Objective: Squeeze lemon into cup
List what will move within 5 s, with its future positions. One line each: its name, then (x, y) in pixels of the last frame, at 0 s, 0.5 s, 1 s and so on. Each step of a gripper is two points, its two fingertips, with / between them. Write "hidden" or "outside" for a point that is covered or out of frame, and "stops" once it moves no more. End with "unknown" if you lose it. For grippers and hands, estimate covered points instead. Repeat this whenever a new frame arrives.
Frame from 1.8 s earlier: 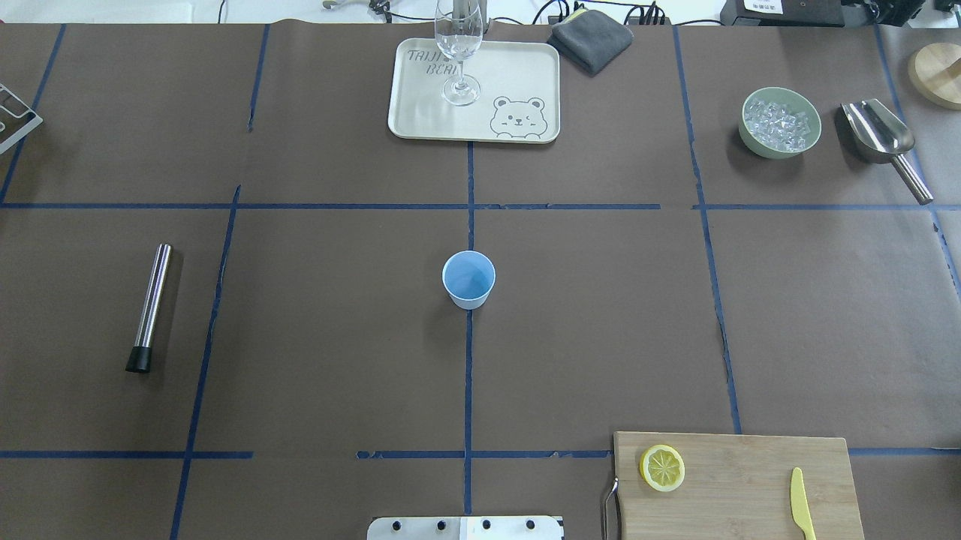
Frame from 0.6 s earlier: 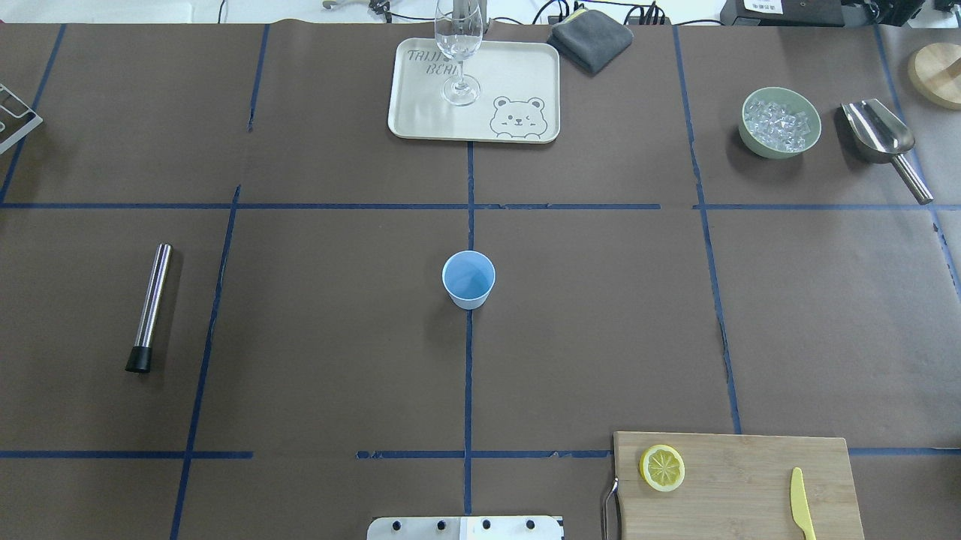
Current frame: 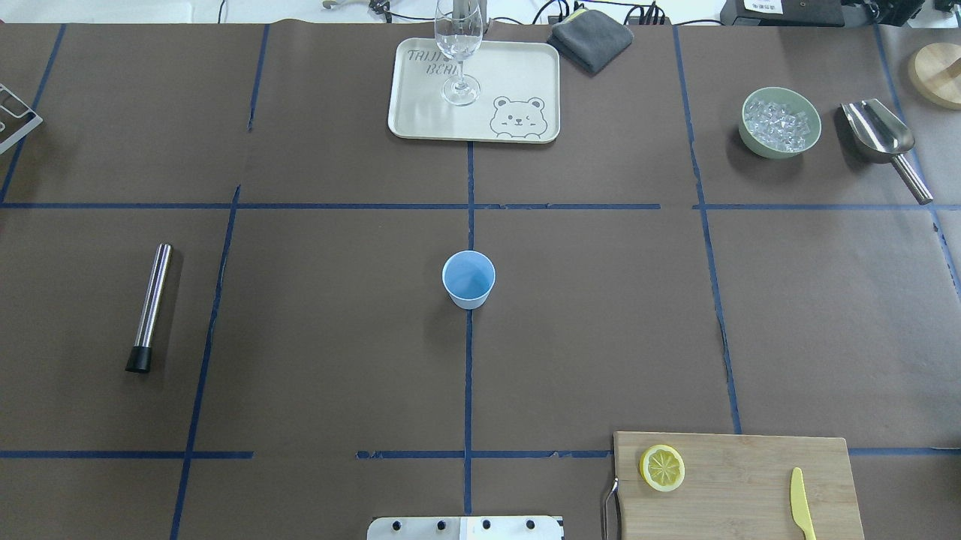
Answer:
robot's left gripper: outside outside/(42, 191) (29, 183)/(84, 192) (53, 185)/(111, 189) (61, 190)/(119, 193) stops
robot's right gripper: outside (933, 219)/outside (829, 272)/(892, 285) (719, 354)/(782, 366) (659, 424)/(720, 430) (642, 448)/(702, 451) (639, 471)/(699, 472) (636, 476)/(697, 476) (634, 475)/(694, 474) (635, 469)/(694, 468) (638, 468)/(690, 467)

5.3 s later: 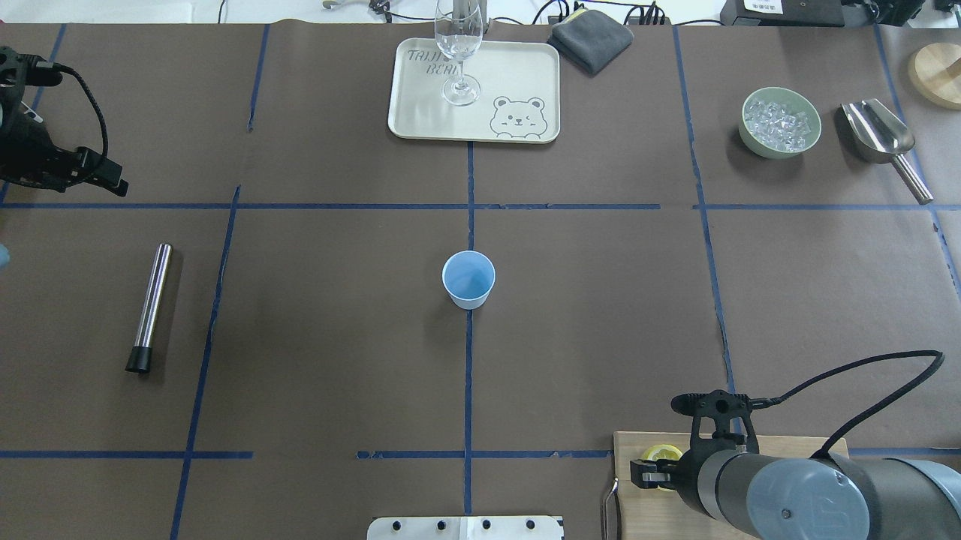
lemon slice: (662, 467) (662, 467) (664, 461) (666, 447) (656, 422) hidden hidden hidden hidden (468, 285) (468, 285)
robot's right gripper: (641, 468)/(686, 467) (642, 466)/(682, 466) (643, 462)/(677, 462) (643, 446)/(675, 447) (624, 421)/(658, 424) (543, 357)/(578, 363) (473, 286)/(507, 293) (449, 269)/(481, 275) (445, 259)/(477, 265) (445, 266)/(480, 272) (438, 266)/(489, 275)

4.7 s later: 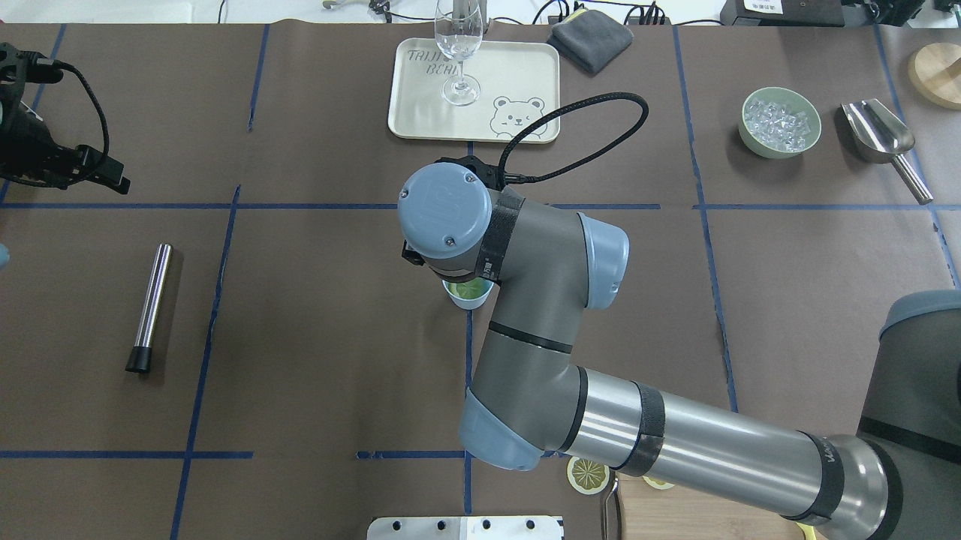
steel muddler with black tip: (150, 309) (150, 309) (150, 309) (150, 309) (150, 309) (150, 309) (149, 309) (147, 304) (143, 283) (152, 197) (200, 131)
robot's left gripper: (69, 184)/(125, 189) (70, 183)/(126, 187) (81, 204)/(136, 208) (115, 250)/(169, 254) (126, 273)/(179, 276) (123, 279)/(177, 281) (127, 279)/(177, 282) (149, 282)/(165, 282) (145, 259)/(161, 260) (142, 176)/(160, 179) (196, 99)/(214, 105)
robot's right gripper: (443, 267)/(483, 273) (434, 264)/(493, 274) (493, 224)/(556, 232) (627, 176)/(692, 175) (734, 144)/(799, 138) (772, 136)/(836, 130) (777, 132)/(842, 127) (779, 130)/(844, 125) (824, 135)/(888, 129) (932, 168)/outside outside

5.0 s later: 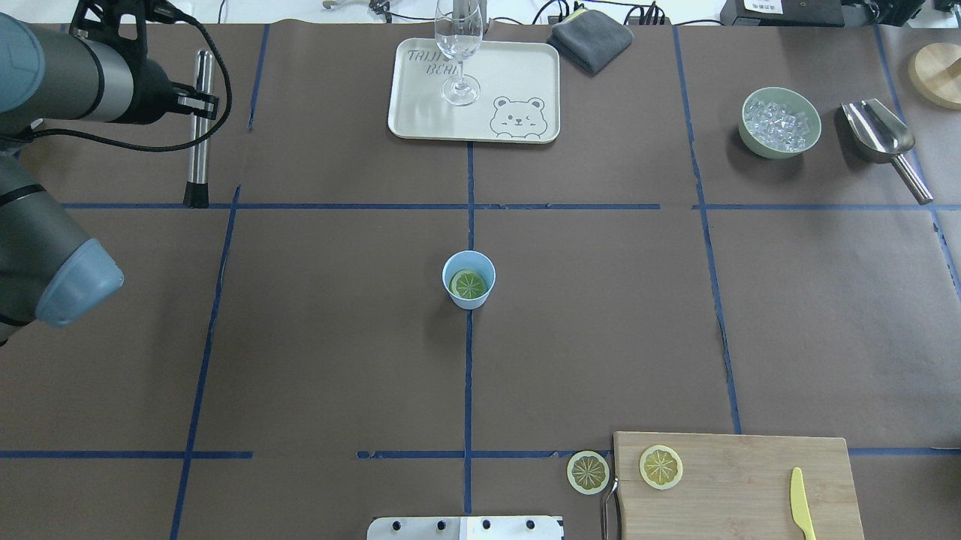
steel muddler with black tip: (200, 131) (247, 86) (294, 77) (342, 86) (389, 139) (412, 191) (433, 232) (443, 220) (451, 211) stops
robot's left gripper: (196, 99)/(214, 105) (238, 53)/(256, 58) (278, 18)/(296, 23) (325, 39)/(345, 44) (377, 127)/(400, 130) (404, 199)/(428, 202) (426, 215)/(449, 219) (434, 205)/(456, 210) (437, 188)/(459, 192) (440, 188)/(462, 192) (443, 195)/(464, 199)

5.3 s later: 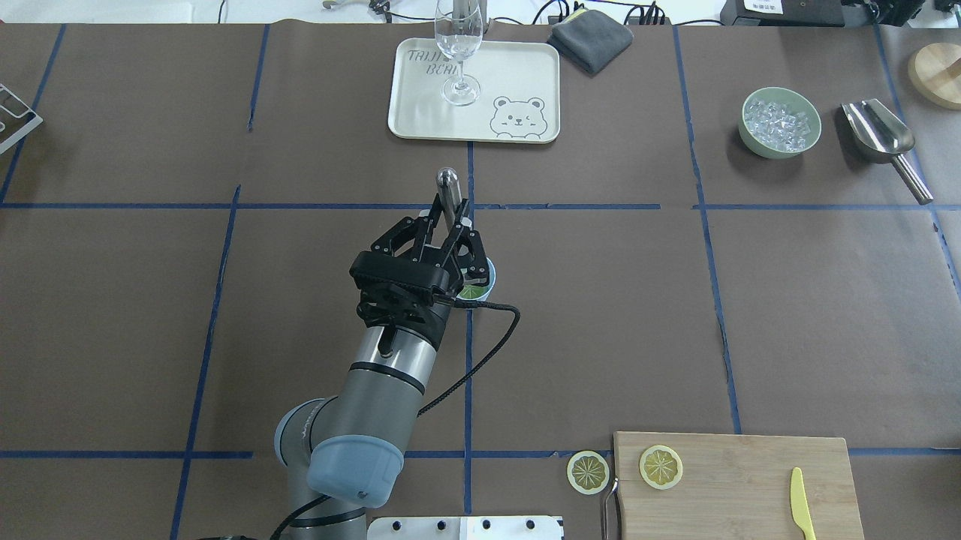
steel muddler with black tip: (456, 219) (461, 228) (461, 234) (463, 236) (464, 237) (467, 240) (467, 243) (470, 238) (477, 209) (447, 185) (364, 187)
robot's left gripper: (448, 199)/(468, 203) (450, 205)/(469, 210) (449, 211)/(468, 215) (450, 212)/(469, 217) (453, 215)/(472, 220) (458, 218)/(477, 223) (458, 221)/(476, 226) (462, 216)/(481, 221) (473, 192)/(494, 200) (452, 152)/(474, 165) (376, 155)/(393, 172)

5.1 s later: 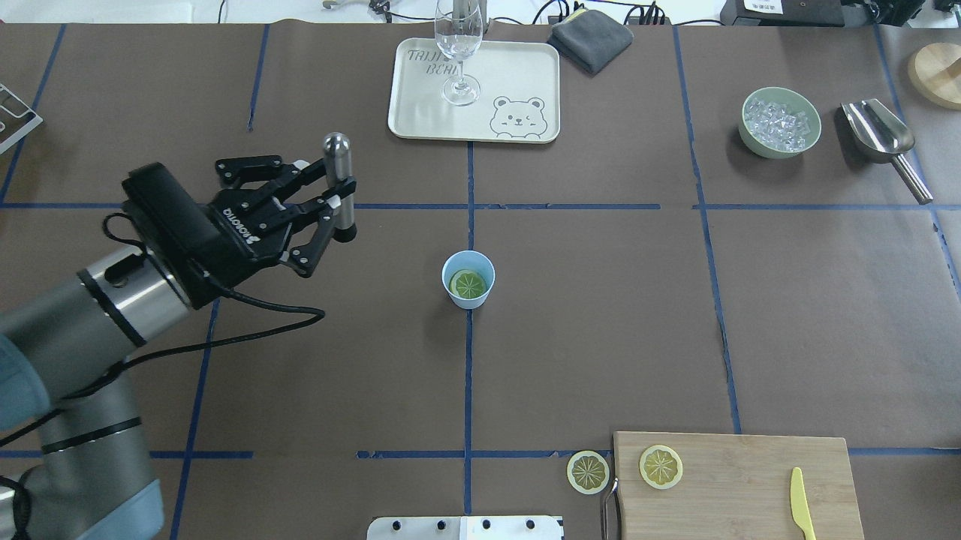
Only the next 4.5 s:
steel muddler with black tip: (341, 187) (276, 197) (211, 210) (147, 272) (151, 302) (164, 300) (147, 302) (131, 308) stops
robot's left gripper: (345, 159)/(361, 177) (260, 177)/(275, 196) (203, 191)/(215, 207) (144, 243)/(157, 254) (162, 276)/(177, 282) (180, 268)/(197, 272) (145, 270)/(162, 273) (131, 281)/(148, 283) (131, 283)/(148, 284) (129, 278)/(161, 281)

